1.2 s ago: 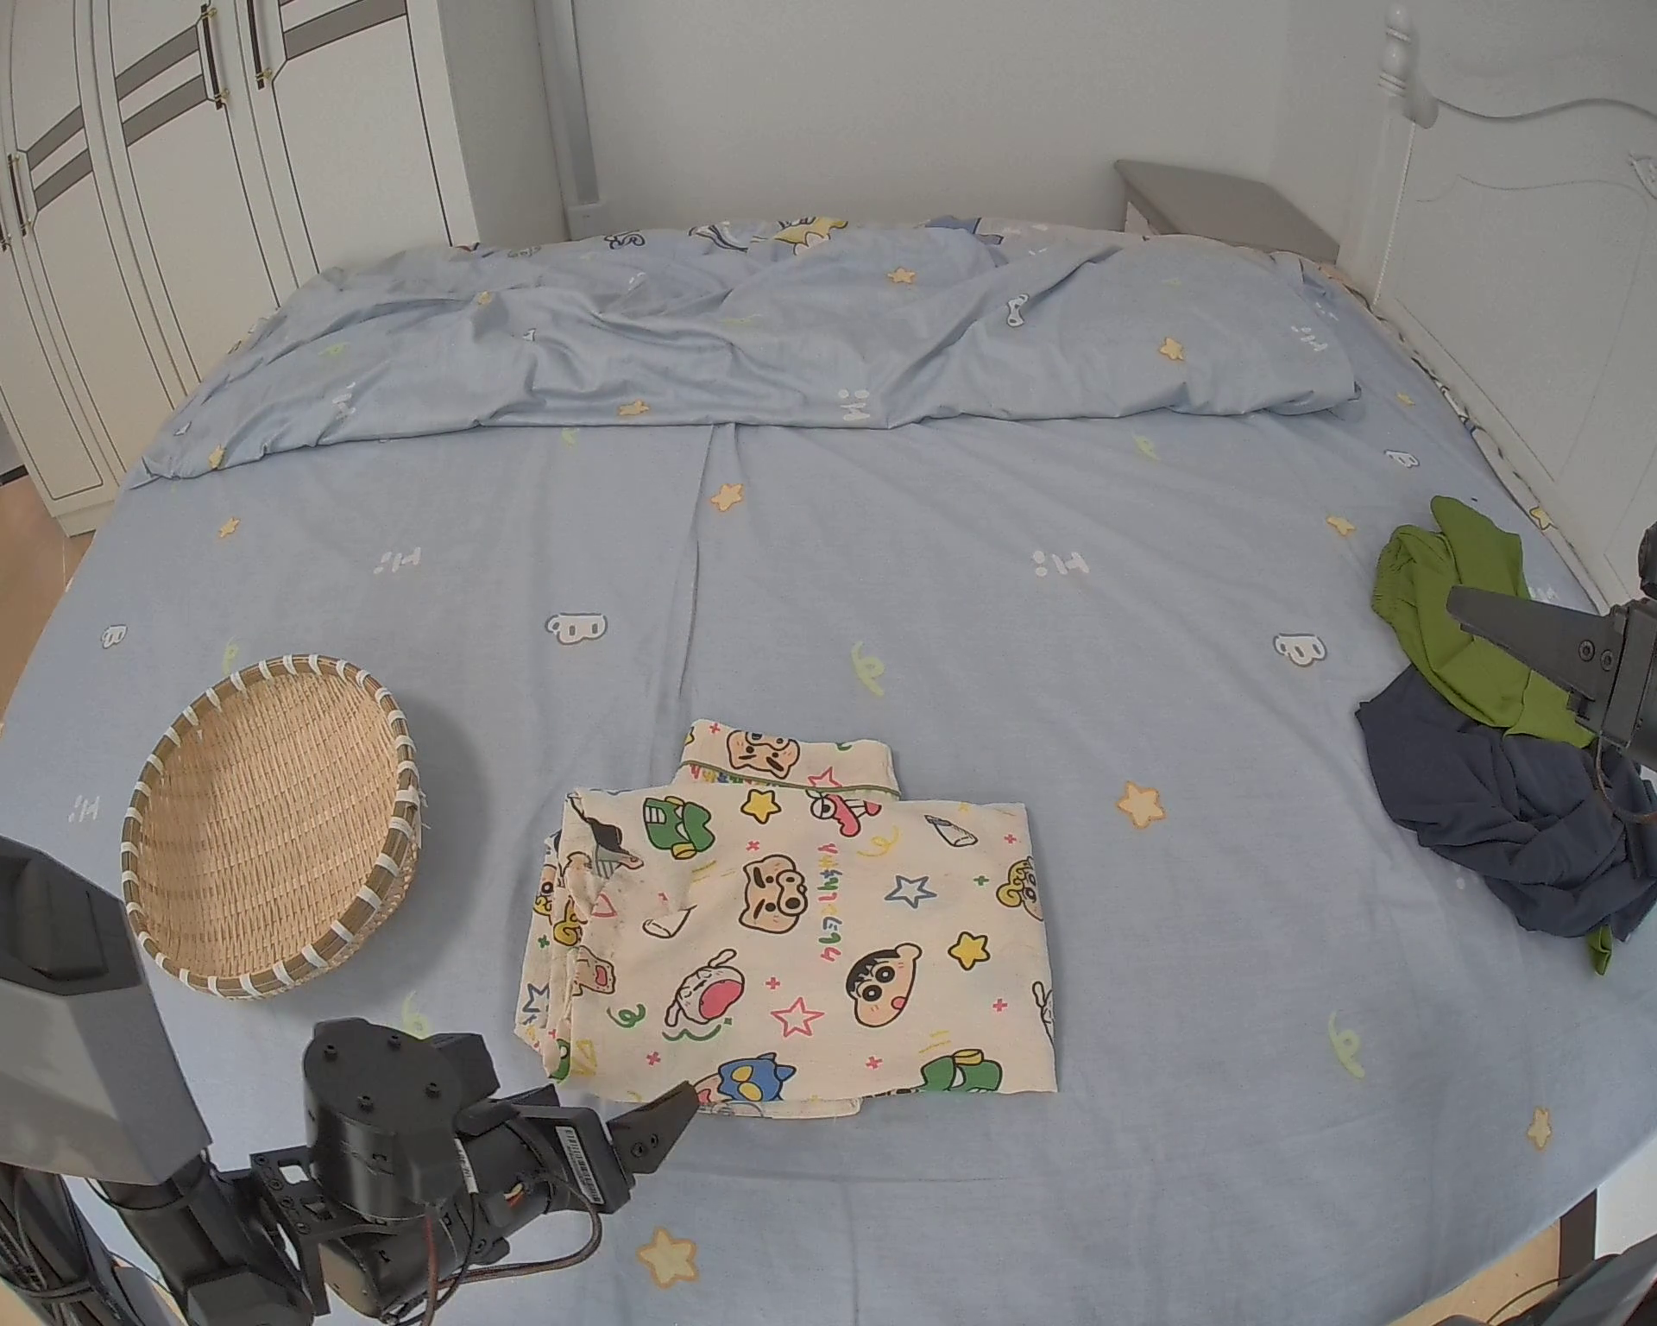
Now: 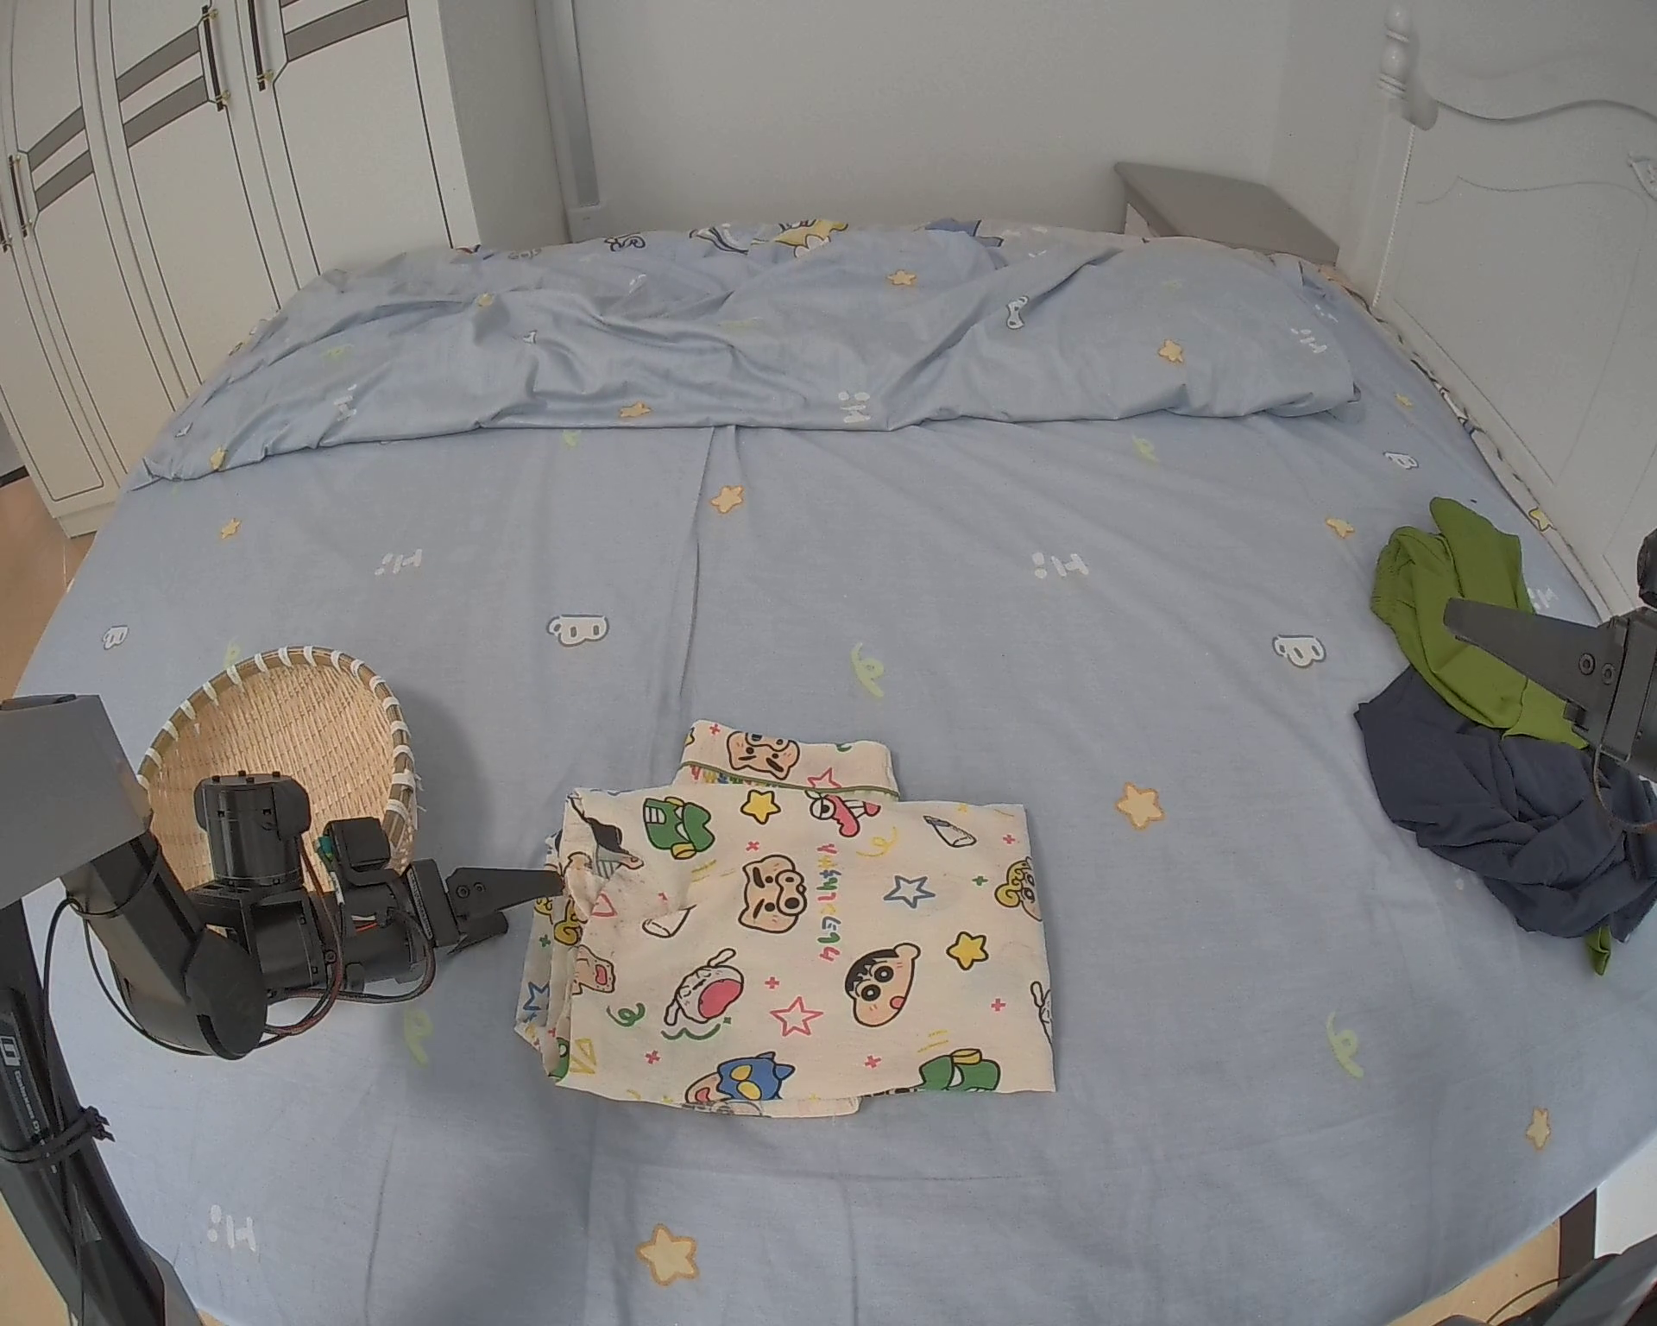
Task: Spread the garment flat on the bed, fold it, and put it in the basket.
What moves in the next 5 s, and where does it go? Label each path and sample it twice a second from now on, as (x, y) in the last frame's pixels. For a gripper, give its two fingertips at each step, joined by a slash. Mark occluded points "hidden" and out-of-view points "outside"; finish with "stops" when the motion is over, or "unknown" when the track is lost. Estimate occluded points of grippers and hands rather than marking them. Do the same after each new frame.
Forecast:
cream cartoon-print shirt: (790, 935) (792, 935) (794, 935) (797, 936) (795, 933) (747, 893) (692, 823) (615, 704) (485, 646) (395, 734) (397, 781)
robot's left gripper: (499, 923)/(551, 884) (519, 951)/(551, 914) (577, 961)/(613, 928) (636, 958)/(675, 924) (665, 940)/(669, 936) (630, 834)/(636, 826) (595, 726)/(602, 717) (588, 651)/(594, 644) (368, 504)/(372, 495) (300, 687)/(304, 679) (287, 763)/(324, 727)

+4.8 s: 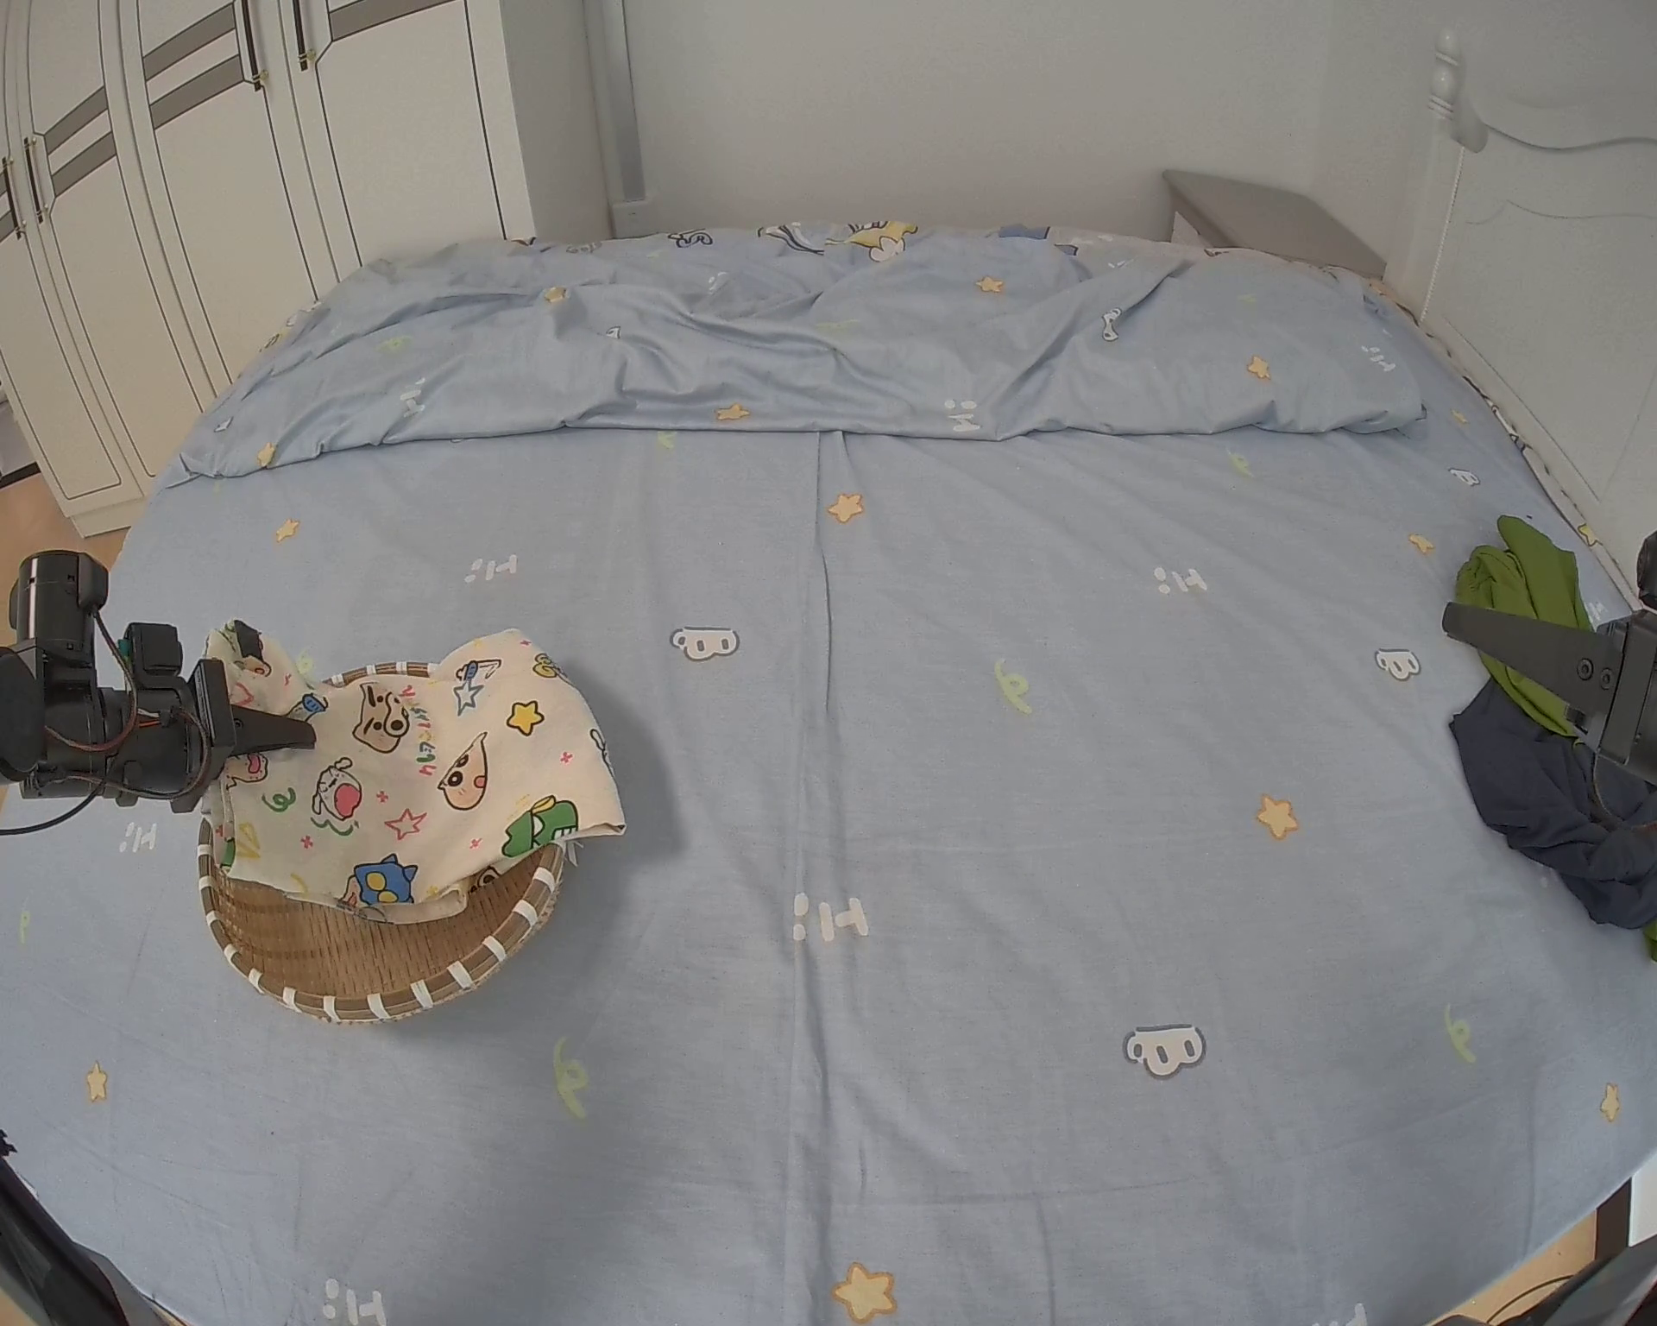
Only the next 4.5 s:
cream cartoon-print shirt: (404, 772) (386, 795) (391, 816) stops
robot's left gripper: (298, 734)/(304, 726) (228, 762)/(299, 707) (107, 739)/(203, 707) (31, 743)/(133, 726) outside/(79, 1001) (79, 1113)/(195, 1174) (71, 1110)/(190, 1174) (71, 1111)/(185, 1171) (66, 1111)/(177, 1164) (75, 1111)/(195, 1178)
robot's right gripper: (1439, 621)/(1448, 625) (1438, 622)/(1448, 626) (1455, 620)/(1464, 620) (1515, 743)/(1544, 706) (1575, 1088)/(1601, 982) (1532, 1184)/(1611, 1094) (1585, 1099)/outside (1556, 1105)/(1644, 1057) (1563, 1093)/(1649, 1053) (1553, 1105)/(1641, 1052)

